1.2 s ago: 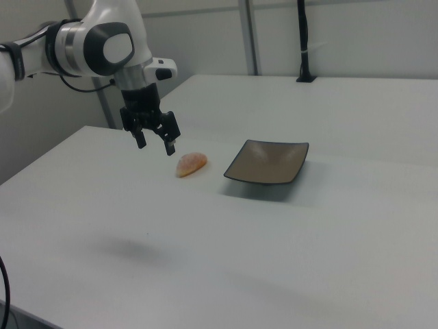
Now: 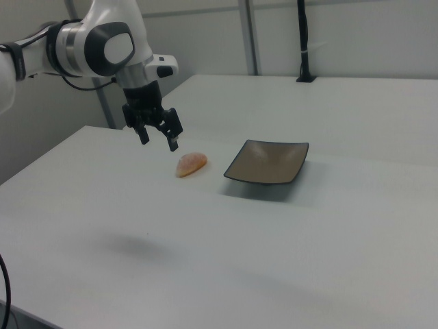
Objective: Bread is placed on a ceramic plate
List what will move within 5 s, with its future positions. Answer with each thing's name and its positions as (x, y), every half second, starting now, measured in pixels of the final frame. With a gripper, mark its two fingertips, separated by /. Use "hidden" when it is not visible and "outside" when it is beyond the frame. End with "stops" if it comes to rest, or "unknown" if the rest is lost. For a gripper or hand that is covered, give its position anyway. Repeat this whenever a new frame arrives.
bread roll: (191, 164) (191, 164) (191, 164) (191, 164) (192, 164) (193, 164) (199, 156) (209, 139) (219, 125) (237, 138) (254, 151)
gripper: (175, 150)/(148, 143) (189, 139)/(165, 131) (193, 137)/(173, 126) (191, 156)/(177, 143) (198, 167)/(185, 155) (197, 166)/(184, 155) (193, 163)/(188, 159) (196, 159)/(191, 155) (219, 124)/(214, 118) (247, 133)/(243, 127) (253, 152)/(249, 145)

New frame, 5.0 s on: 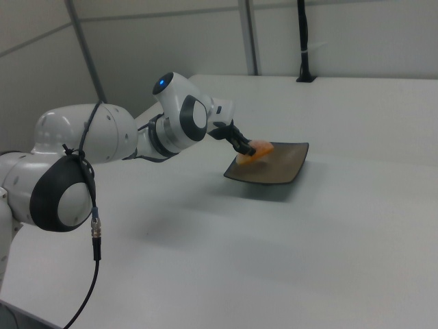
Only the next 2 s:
bread roll: (255, 152) (258, 161) (259, 165) stops
gripper: (253, 152)/(249, 146) (255, 165)/(245, 148) (256, 155)/(244, 139) (237, 154)/(222, 142) (193, 165)/(170, 160)

